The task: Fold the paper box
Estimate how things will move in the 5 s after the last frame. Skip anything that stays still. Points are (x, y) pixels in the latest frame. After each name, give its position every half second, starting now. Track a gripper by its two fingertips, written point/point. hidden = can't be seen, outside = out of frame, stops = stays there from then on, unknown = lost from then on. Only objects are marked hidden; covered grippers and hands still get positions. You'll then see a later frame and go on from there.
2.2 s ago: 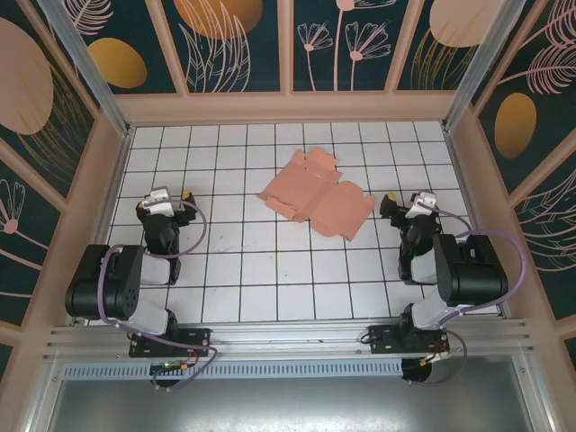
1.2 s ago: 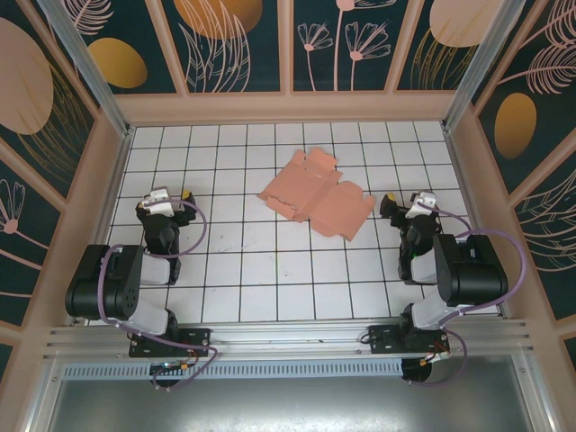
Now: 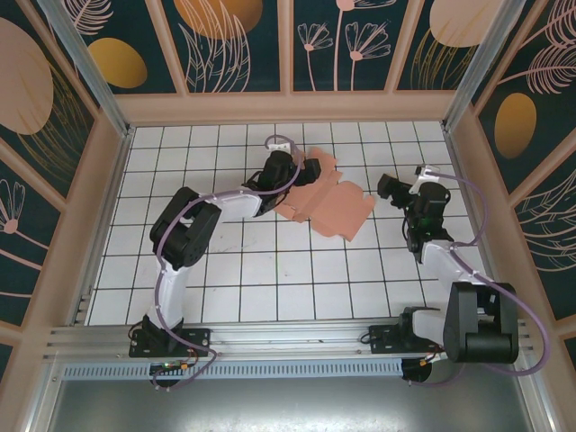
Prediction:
pink cardboard box blank: (318, 195) (316, 195) (310, 197) (309, 198) (302, 202) stops
robot's left gripper: (289, 167)/(314, 163) (284, 191)/(305, 188) (265, 195)/(292, 191) (259, 204)/(281, 184) (265, 215)/(282, 197) (255, 216)/(275, 197) (243, 221)/(264, 199) (272, 205)/(293, 188) (278, 173)/(299, 158) (247, 160)/(273, 144) (218, 186)/(246, 172)
robot's right gripper: (388, 176)/(416, 184) (378, 178)/(404, 185) (350, 171)/(374, 175) (327, 171)/(350, 171) (330, 179)/(354, 179) (326, 176)/(348, 173) (302, 178)/(319, 174) (327, 206)/(345, 206) (319, 227)/(336, 226) (315, 176)/(335, 174) (301, 168)/(316, 170)

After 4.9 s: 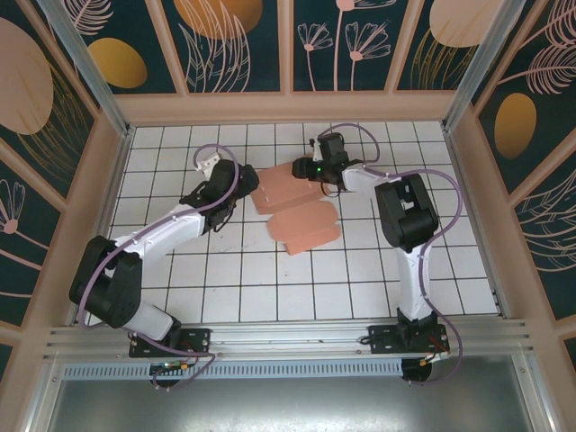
pink cardboard box blank: (296, 203) (310, 206) (320, 220) (322, 217) (311, 211) (293, 206) (293, 207) (294, 210) stops
robot's left gripper: (220, 188)/(247, 173) (230, 179)/(257, 165) (289, 187)/(316, 183) (298, 238)/(313, 239) (282, 226)/(297, 227) (262, 198)/(288, 198) (247, 189)/(277, 183) (251, 194)/(279, 187) (296, 202)/(308, 201) (289, 216)/(299, 215) (289, 216)/(299, 215)
robot's right gripper: (296, 169)/(309, 170) (336, 180)/(350, 185) (353, 197)/(365, 204) (347, 176)/(364, 180) (331, 174)/(345, 177) (338, 187)/(353, 190) (316, 168)/(331, 170) (328, 197)/(343, 201) (345, 186)/(362, 191) (333, 184)/(346, 185) (328, 186)/(332, 187)

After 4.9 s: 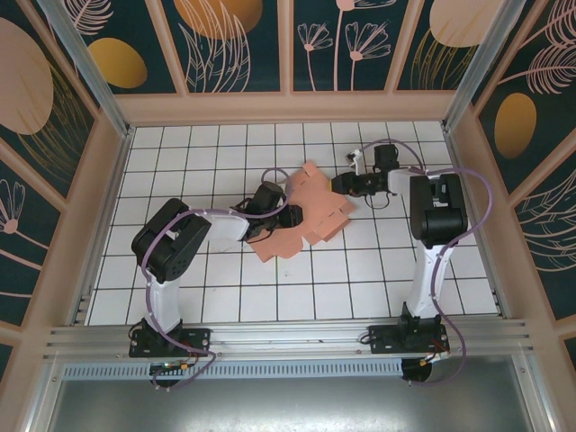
robot's left gripper: (290, 216)/(299, 215) (289, 216)/(299, 215) (286, 215)/(302, 214) (289, 180)/(299, 177) (279, 176)/(290, 170) (314, 186)/(324, 182) (296, 178)/(306, 172) (296, 167)/(305, 161) (304, 157)/(313, 151) (308, 171)/(318, 167) (309, 176)/(320, 173)

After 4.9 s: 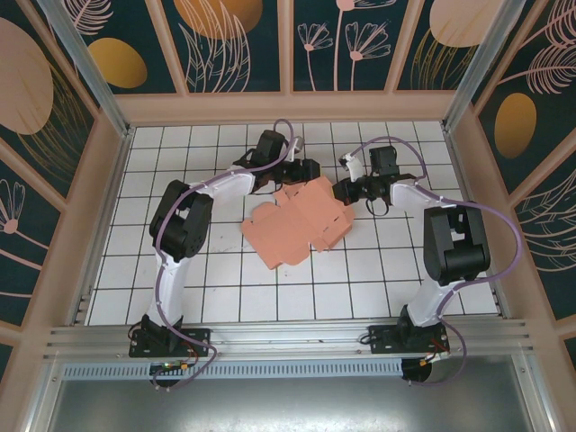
robot's left gripper: (309, 176)/(320, 173) (302, 172)/(317, 170) (304, 161)/(315, 159) (306, 180)/(316, 178) (297, 181)/(314, 179) (295, 164)/(311, 160) (310, 173)/(322, 171) (315, 180)/(328, 177) (280, 174)/(300, 170) (266, 183)/(288, 179) (274, 191)/(293, 188)

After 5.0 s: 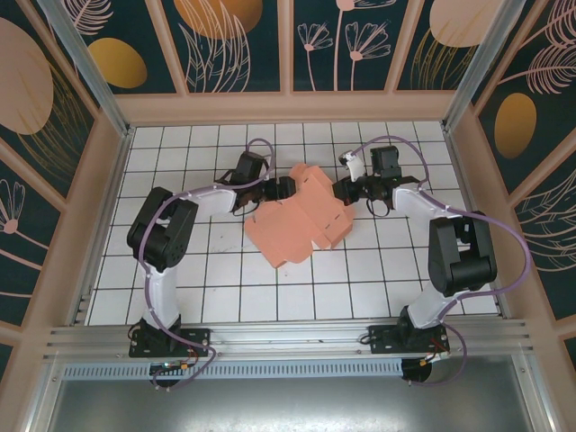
robot's left gripper: (273, 191)/(293, 188) (284, 188)/(296, 186) (303, 202)/(315, 201) (294, 202)/(310, 200) (283, 181)/(302, 176) (285, 215)/(299, 213) (290, 227)/(297, 226) (291, 225)/(298, 224) stops
robot's right gripper: (332, 188)/(332, 188) (331, 187)/(331, 187) (330, 188)/(330, 188) (331, 190)/(331, 190) (326, 198)/(335, 195) (331, 200)/(342, 200) (334, 203)/(344, 205) (338, 205)/(348, 207) (346, 202)/(355, 206) (337, 207)/(342, 208) (341, 206)/(341, 206)

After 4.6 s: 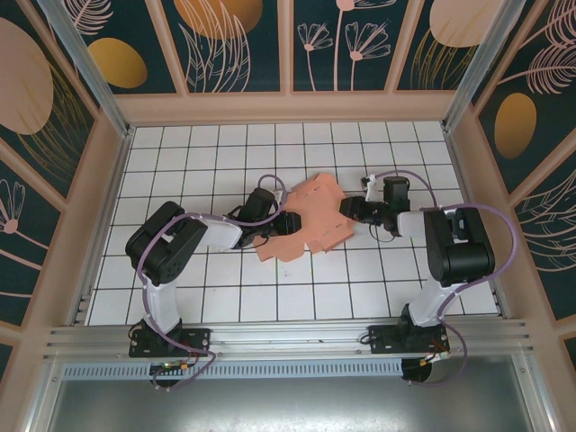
pink cardboard box blank: (302, 219) (301, 215) (300, 212) (297, 210) (292, 212) (300, 209) (303, 210) stops
robot's left gripper: (292, 224)/(300, 223) (290, 222)/(301, 221) (272, 202)/(294, 194) (268, 188)/(286, 179) (256, 185)/(274, 175) (253, 184)/(272, 175) (252, 183)/(272, 175) (264, 178)/(282, 171) (281, 165)/(295, 160) (288, 171)/(301, 166) (270, 166)/(286, 157)
robot's right gripper: (338, 206)/(341, 207) (340, 207)/(340, 207) (340, 200)/(340, 200) (338, 200)/(338, 200) (332, 194)/(332, 194) (333, 188)/(333, 187) (329, 190)/(329, 190) (331, 188)/(331, 188) (330, 192)/(331, 191) stops

